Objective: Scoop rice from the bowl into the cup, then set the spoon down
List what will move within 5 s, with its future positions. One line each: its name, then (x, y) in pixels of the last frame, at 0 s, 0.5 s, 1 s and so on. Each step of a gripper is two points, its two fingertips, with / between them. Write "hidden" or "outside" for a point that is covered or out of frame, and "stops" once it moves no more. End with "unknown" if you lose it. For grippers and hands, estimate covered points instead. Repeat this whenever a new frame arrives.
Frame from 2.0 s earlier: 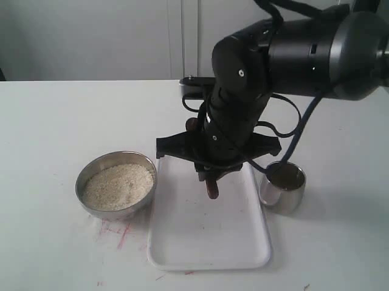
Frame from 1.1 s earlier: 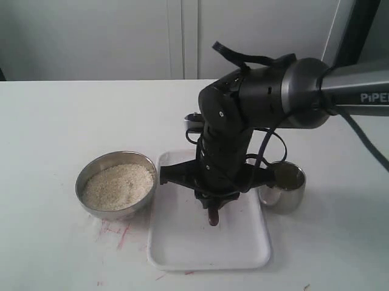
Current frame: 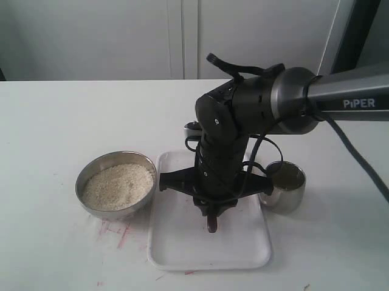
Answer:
dark brown wooden spoon: (210, 187) (210, 187) (210, 196) (210, 204) stops
robot's right gripper: (205, 211)/(216, 212) (205, 211)/(216, 212) (207, 222)/(217, 222) (207, 230)/(218, 230) (200, 230)/(222, 230) (195, 212)/(220, 213) (199, 132)/(220, 132) outside (369, 63)/(369, 63) (371, 169)/(371, 169) (330, 230)/(331, 230)

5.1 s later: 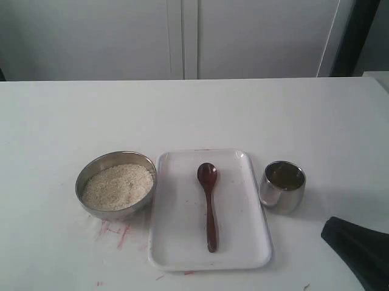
robot's right gripper: (330, 230)/(330, 230) (329, 237)/(329, 237) (329, 238)/(329, 238) (329, 238)/(329, 238) (358, 217)/(358, 217) outside outside outside outside outside outside

